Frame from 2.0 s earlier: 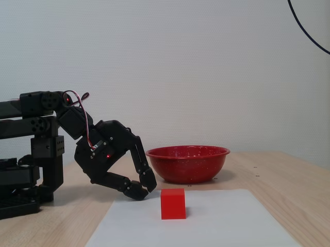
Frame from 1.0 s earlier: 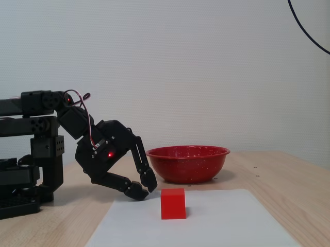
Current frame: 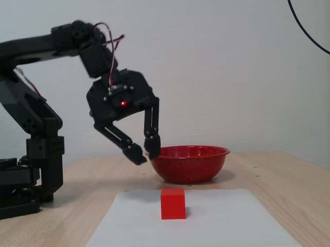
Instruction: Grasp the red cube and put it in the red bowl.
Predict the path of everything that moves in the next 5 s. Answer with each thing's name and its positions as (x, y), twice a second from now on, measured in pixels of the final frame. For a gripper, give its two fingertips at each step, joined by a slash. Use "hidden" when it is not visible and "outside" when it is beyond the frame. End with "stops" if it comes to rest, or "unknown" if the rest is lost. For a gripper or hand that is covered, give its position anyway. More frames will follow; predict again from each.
red cube: (173, 204) (173, 204) (173, 204) (173, 204) (173, 204) (173, 204) (173, 204) (176, 204) (177, 203) (176, 188) (181, 156)
black robot gripper: (144, 163)/(152, 160) (136, 173)/(180, 163) (139, 189)/(198, 178) (145, 205)/(212, 196) (149, 206)/(214, 196) (153, 206)/(216, 197) (155, 206)/(214, 198) (159, 207)/(209, 200) (161, 209)/(198, 205) (161, 193)/(191, 192) (167, 161)/(196, 158)

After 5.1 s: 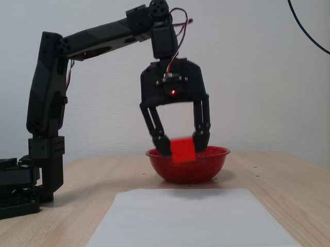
red cube: (183, 150) (186, 124) (188, 141) (191, 157) hidden hidden hidden hidden hidden hidden hidden
black robot gripper: (169, 155)/(197, 151) (174, 131)/(196, 123) (171, 133)/(192, 125) (169, 136)/(188, 126) (173, 132)/(178, 130) (179, 120)/(183, 118) (177, 127)/(182, 123) (163, 154)/(169, 149) (161, 179)/(167, 171) (160, 181)/(166, 174) (153, 187)/(158, 182)

